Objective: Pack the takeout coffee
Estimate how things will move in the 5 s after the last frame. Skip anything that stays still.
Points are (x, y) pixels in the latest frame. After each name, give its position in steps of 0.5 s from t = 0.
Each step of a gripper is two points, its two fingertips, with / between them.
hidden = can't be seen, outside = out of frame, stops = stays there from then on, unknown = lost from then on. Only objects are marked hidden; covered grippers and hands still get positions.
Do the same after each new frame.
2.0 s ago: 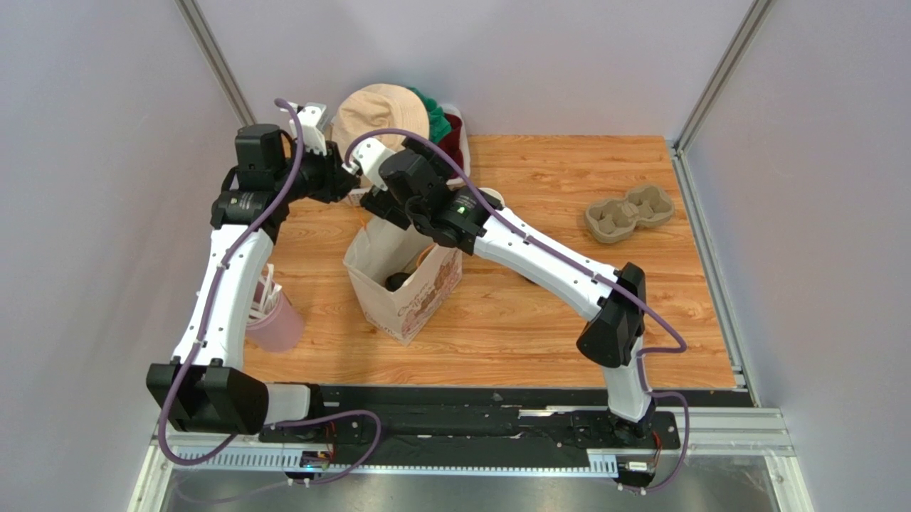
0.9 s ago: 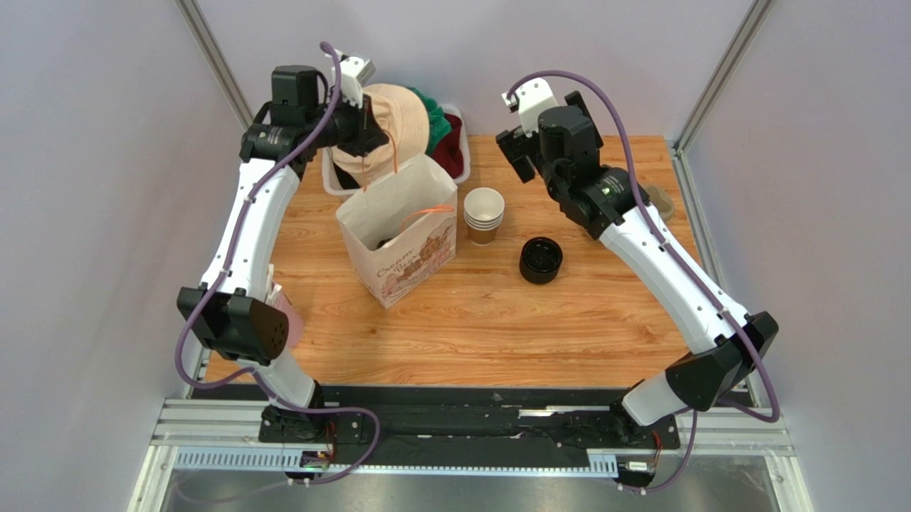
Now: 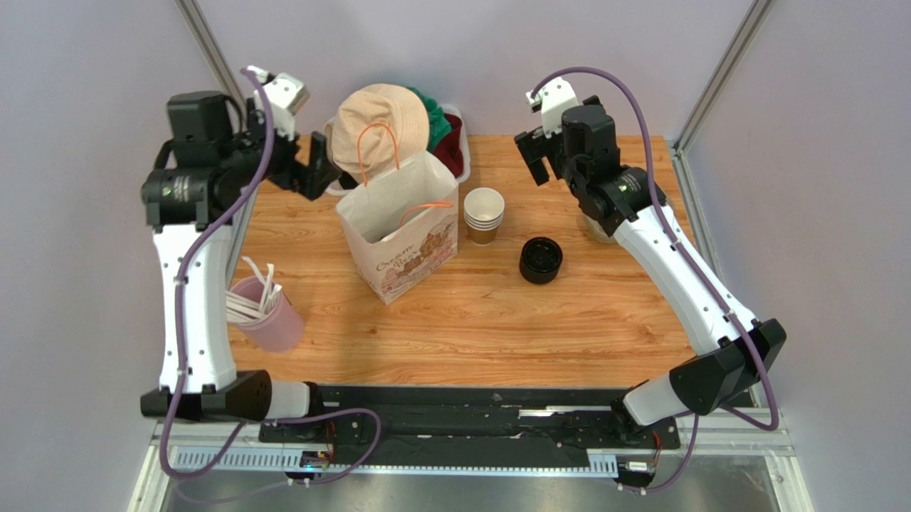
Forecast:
white wrapped straw: (263, 287) (263, 287) (263, 287) (263, 287) (263, 287) (263, 287) (263, 287) (261, 281) (245, 226) (296, 145) (350, 118)
robot's left gripper: (303, 148)/(342, 171) (240, 235)/(282, 242) (241, 250)/(276, 255) (227, 250)/(257, 252) (234, 256)/(255, 257) (244, 263)/(263, 263) (255, 263)/(262, 263) (254, 255)/(255, 255) (234, 190)/(236, 190) (303, 102)/(304, 103) (342, 82)/(343, 83)
robot's right gripper: (543, 156)/(588, 134) (546, 163)/(591, 140) (550, 163)/(595, 141) (550, 174)/(592, 152) (546, 184)/(586, 162) (546, 183)/(586, 161) (546, 184)/(586, 162) (546, 185)/(586, 163) (551, 183)/(592, 161) (559, 186)/(601, 166) (563, 184)/(606, 164)

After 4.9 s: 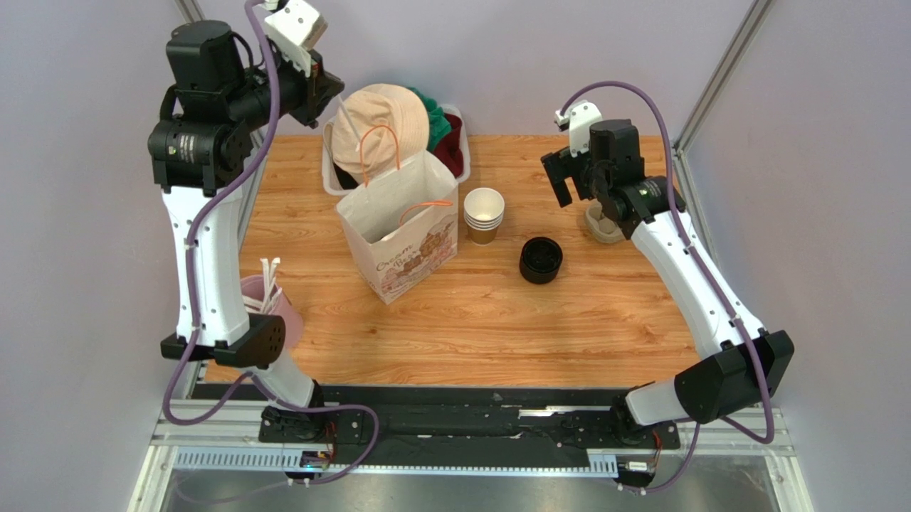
white wrapped straw: (347, 119) (371, 104) (403, 144) (424, 173) (425, 190) (431, 205) (433, 209) hidden hidden hidden hidden
robot's left gripper: (342, 82)/(343, 82) (353, 73)/(353, 73) (405, 104)/(406, 105) (427, 132)/(427, 132) (438, 154)/(439, 154) (440, 163)/(449, 174) (440, 150)/(459, 179) (423, 145)/(438, 187) (442, 181)/(451, 207) (446, 207)/(448, 213) (448, 220)/(448, 220)

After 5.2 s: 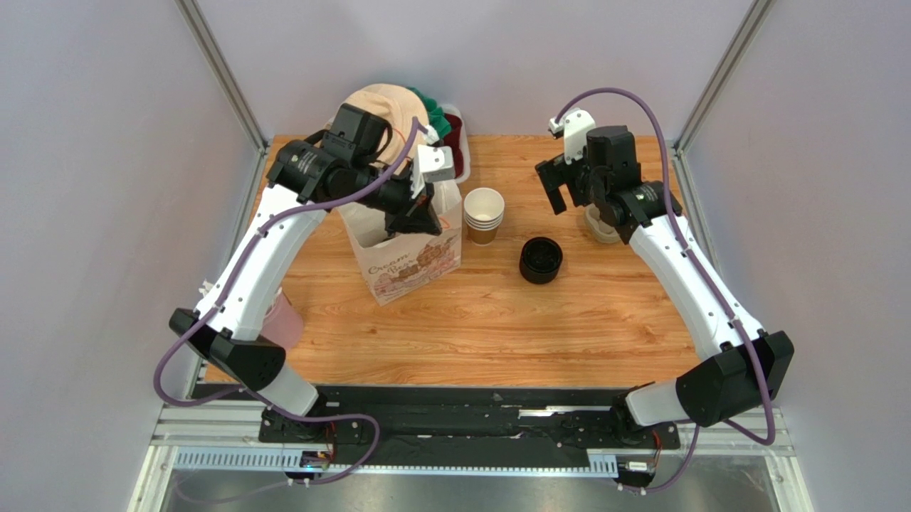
paper bag with orange handles: (403, 232) (397, 254) (392, 263) (393, 266) (393, 266) (396, 265) (407, 260) (426, 250) (442, 245) (450, 248) (451, 250)
white wrapped straw: hidden hidden hidden (430, 243) (430, 243) (433, 243) (444, 239) (466, 234) (483, 232) (491, 235) (494, 237)
coffee cup with black lid: hidden hidden hidden (380, 284) (380, 284) (382, 283) (391, 275) (404, 266) hidden (434, 257) (438, 259)
robot's left gripper: (442, 232)/(442, 232) (422, 257)/(422, 257) (418, 263)/(418, 263) (422, 232)/(423, 277) (344, 180)/(370, 227) (313, 196)/(348, 232) (320, 194)/(353, 229) (324, 193)/(356, 227) (328, 191)/(359, 225) stops
robot's right gripper: (554, 192)/(596, 171) (552, 193)/(593, 171) (552, 193)/(593, 171) (539, 195)/(579, 173) (442, 185)/(471, 160) (431, 213)/(446, 201) (451, 211)/(454, 209) (478, 205)/(480, 203) (496, 200)/(496, 200) (502, 206)/(502, 206) (502, 209)/(502, 209)

